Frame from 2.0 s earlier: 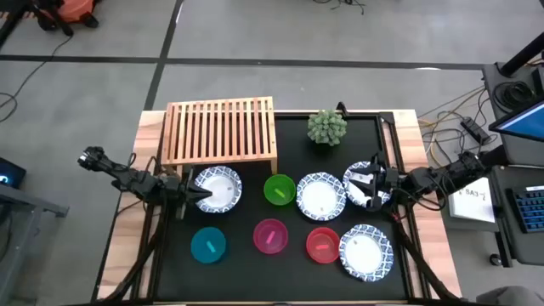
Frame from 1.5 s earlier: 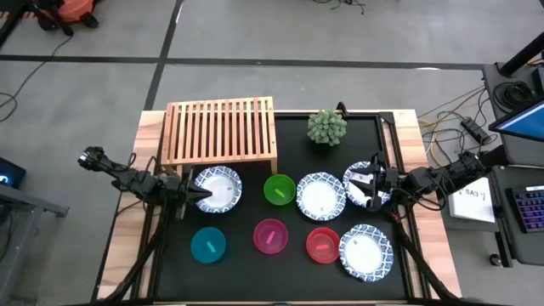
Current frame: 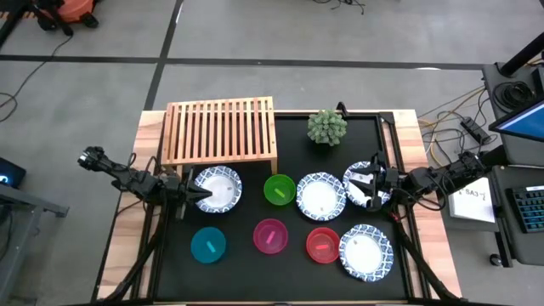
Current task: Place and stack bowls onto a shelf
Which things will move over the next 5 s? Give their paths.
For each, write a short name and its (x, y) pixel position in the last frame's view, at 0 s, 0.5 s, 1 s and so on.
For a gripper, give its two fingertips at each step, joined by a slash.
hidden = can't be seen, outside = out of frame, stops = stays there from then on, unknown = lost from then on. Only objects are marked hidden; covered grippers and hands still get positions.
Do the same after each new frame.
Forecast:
blue plastic bowl: (208, 245) (208, 245) (208, 245) (208, 245) (208, 245) (208, 245) (208, 245) (221, 244) (227, 208) (212, 122) (196, 127)
left gripper: (212, 193)/(212, 195) (201, 181)/(201, 183) (191, 170)/(191, 172) (194, 185)/(193, 188) (205, 220)/(198, 226) (214, 236)/(204, 244) (215, 242)/(210, 246) (223, 241)/(218, 244) (224, 207)/(220, 209) (209, 128)/(206, 129) (195, 128)/(191, 130)
right gripper: (349, 170)/(348, 180) (357, 158)/(356, 167) (364, 145)/(362, 152) (372, 132)/(367, 140) stops

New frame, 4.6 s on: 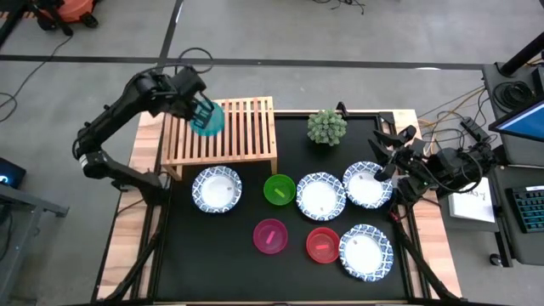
blue plastic bowl: (207, 118) (195, 127) (192, 127) stops
left gripper: (204, 124)/(201, 127) (194, 128)/(191, 130) (191, 128)/(187, 130) (192, 128)/(184, 134) (193, 128)/(181, 139) (203, 135)/(194, 146) (218, 160)/(211, 171) (235, 203)/(227, 220) (245, 233)/(235, 252) (241, 209)/(237, 222) (233, 196)/(233, 201)
right gripper: (373, 130)/(368, 139) (373, 130)/(368, 139) (373, 130)/(368, 139) (373, 131)/(368, 140) (372, 131)/(367, 140) (372, 131)/(367, 140) (372, 131)/(367, 140) (372, 131)/(367, 140) (365, 140)/(361, 149) (335, 155)/(333, 165) (317, 171)/(313, 178)

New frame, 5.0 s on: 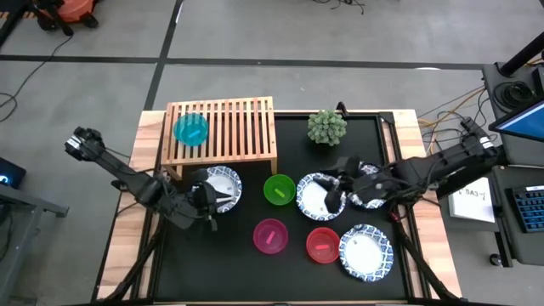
left gripper: (233, 196)/(233, 201) (210, 171)/(211, 176) (211, 178)/(214, 182) stops
right gripper: (317, 171)/(313, 178) (308, 186)/(303, 199) (303, 196)/(298, 209) (306, 202)/(299, 212) (307, 203)/(300, 212) stops

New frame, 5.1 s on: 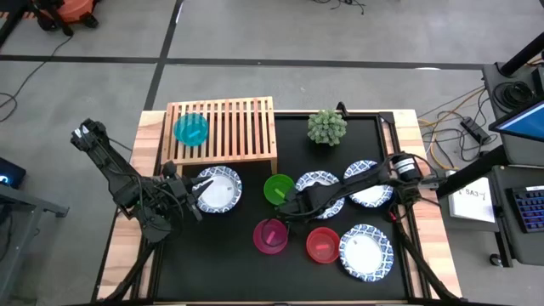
blue-and-white patterned bowl: (320, 195) (315, 189) (288, 155) (263, 126) (253, 116) (251, 118) (246, 126) (244, 125) (236, 123) stops
left gripper: (211, 176)/(213, 180) (211, 176)/(213, 180) (211, 175)/(213, 180) (211, 175)/(213, 179) (211, 175)/(213, 179) (211, 175)/(213, 179) (211, 175)/(213, 179) (211, 175)/(213, 179) (211, 175)/(213, 179) (211, 175)/(213, 179) (218, 191)/(221, 196)
right gripper: (303, 205)/(301, 208) (302, 195)/(300, 199) (284, 168)/(282, 172) (266, 145)/(263, 149) (256, 135)/(254, 139) (253, 134)/(250, 139) (255, 128)/(250, 140) (271, 128)/(268, 144) (258, 130)/(255, 144) (277, 160)/(275, 174) (304, 195)/(303, 208)

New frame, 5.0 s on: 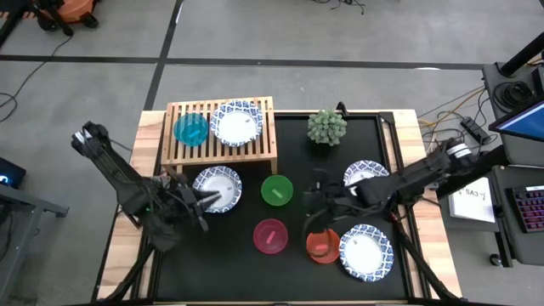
blue-and-white patterned bowl: (217, 189) (217, 189) (217, 189) (217, 191) (220, 200) (246, 181) (242, 126) (240, 118) stops
left gripper: (218, 191)/(221, 196) (226, 204)/(232, 215) (223, 202)/(229, 216) (222, 206)/(225, 213) (224, 214)/(226, 218) (241, 200)/(242, 204) (239, 146)/(241, 149) (238, 136)/(240, 139) (238, 137)/(240, 141) (234, 134)/(238, 144) (226, 128)/(230, 142)
right gripper: (304, 195)/(303, 208) (324, 190)/(325, 200) (334, 187)/(335, 194) (335, 187)/(336, 192) (331, 191)/(332, 193) (330, 197)/(331, 199) stops

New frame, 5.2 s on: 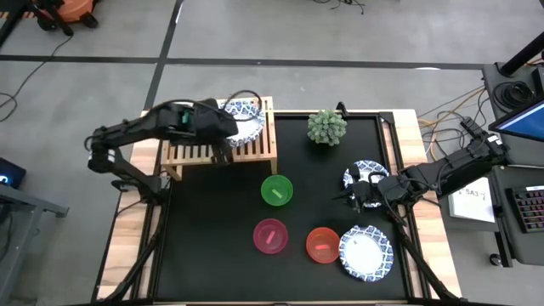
green plastic bowl: (277, 190) (277, 190) (277, 190) (277, 190) (277, 190) (277, 190) (277, 190) (277, 190) (277, 191) (270, 187) (259, 178)
left gripper: (222, 125)/(226, 140) (228, 132)/(231, 147) (234, 139)/(235, 155) (253, 176)/(251, 193) (269, 195)/(267, 212) (271, 195)/(269, 211) (273, 196)/(272, 211) (275, 196)/(275, 210) (276, 202)/(275, 207) (269, 200)/(268, 204) (258, 194)/(258, 197)

